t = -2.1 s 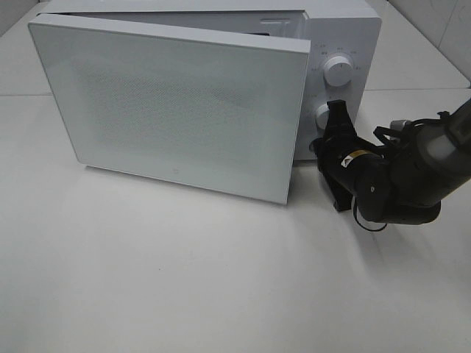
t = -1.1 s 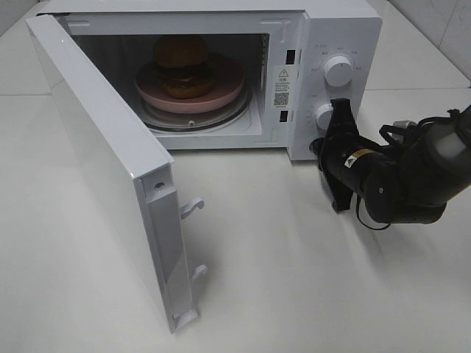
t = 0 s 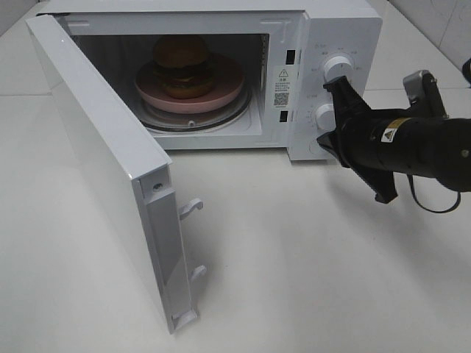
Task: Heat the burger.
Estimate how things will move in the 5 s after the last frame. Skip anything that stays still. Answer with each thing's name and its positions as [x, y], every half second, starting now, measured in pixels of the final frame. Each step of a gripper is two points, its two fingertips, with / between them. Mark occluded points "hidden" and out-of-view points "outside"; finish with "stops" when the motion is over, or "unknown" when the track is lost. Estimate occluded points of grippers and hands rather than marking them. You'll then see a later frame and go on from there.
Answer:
right gripper: [319, 138]/[319, 142] [338, 143]/[337, 148] [363, 166]/[361, 173] [380, 182]/[378, 188] [397, 197]/[395, 203] [408, 209]/[406, 214] [410, 216]/[407, 220] [388, 208]/[386, 213] [361, 198]/[359, 202] [320, 186]/[317, 191] [266, 169]/[264, 173]

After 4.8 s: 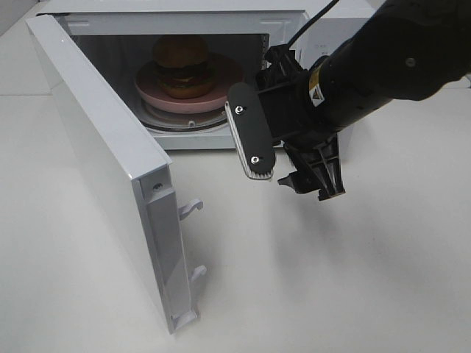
right gripper: [281, 179]/[279, 183] [244, 154]/[242, 159] [223, 135]/[220, 148] [201, 115]/[199, 138] [191, 104]/[187, 136] [192, 94]/[188, 129] [195, 87]/[189, 123] [196, 85]/[185, 121] [196, 85]/[182, 122] [194, 85]/[177, 121] [193, 92]/[180, 120]

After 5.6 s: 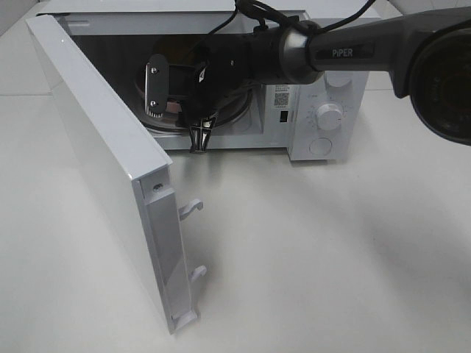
pink plate: [191, 85] [193, 90] [185, 101] [191, 102] [198, 107] [201, 107] [214, 117] [240, 136] [279, 151] [327, 166] [369, 178]
burger: [183, 66] [184, 69] [171, 79] [176, 79] [182, 86] [181, 88] [194, 98] [219, 116] [259, 125] [307, 135] [352, 145]
right gripper: [191, 100]/[183, 118] [191, 110]/[187, 121] [184, 127]/[180, 138] [191, 129]/[187, 139] [204, 136]/[200, 146] [217, 138]/[214, 148] [238, 150]/[235, 160] [266, 168]/[263, 179] [313, 183]/[310, 194] [367, 199]/[365, 211] [407, 209]/[404, 221]

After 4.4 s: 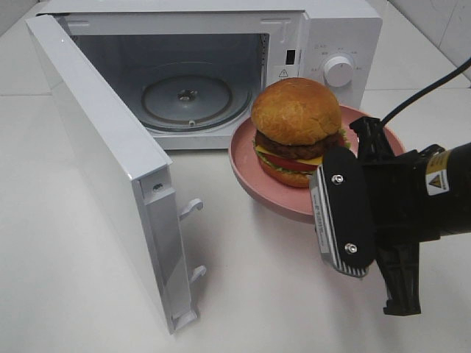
pink plate: [316, 163] [361, 176] [395, 182] [427, 183] [458, 185] [470, 182] [470, 175] hidden hidden hidden hidden
burger: [298, 132] [343, 143] [383, 150] [420, 155] [456, 160] hidden hidden hidden hidden hidden hidden
right gripper: [357, 196]/[354, 207] [401, 208]/[398, 220] [427, 211]/[424, 223] [445, 211]/[444, 222] [464, 210]/[463, 221] [470, 205]/[470, 216] [470, 198]/[470, 209] [470, 186]/[470, 197] [470, 176]/[470, 187] [470, 188]/[470, 199] [470, 213]/[470, 225]

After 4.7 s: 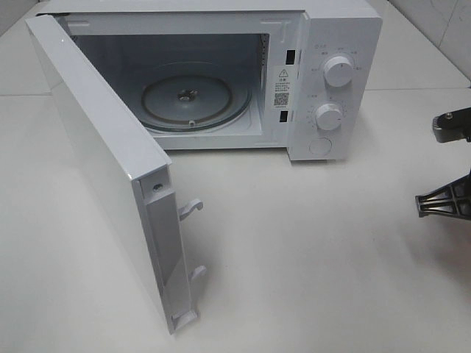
right gripper: [470, 199]/[470, 210] [470, 222]/[470, 235] [470, 246]/[470, 261] [470, 205]/[470, 229] [470, 180]/[470, 208] [470, 180]/[470, 206] outside outside outside outside outside

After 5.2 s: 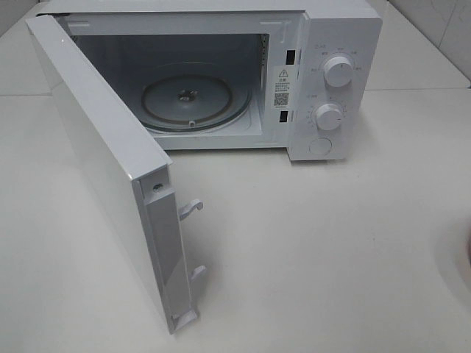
white microwave door: [107, 163] [107, 163] [107, 163] [107, 163] [107, 163] [125, 153] [158, 122] [178, 100] [179, 95] [181, 92] [181, 91]
left gripper: outside outside outside outside [16, 94]/[23, 129] [53, 91]/[59, 125] [113, 80]/[119, 113] [165, 68]/[173, 98] [220, 66]/[232, 93] [257, 55]/[272, 81] [272, 51]/[290, 75]

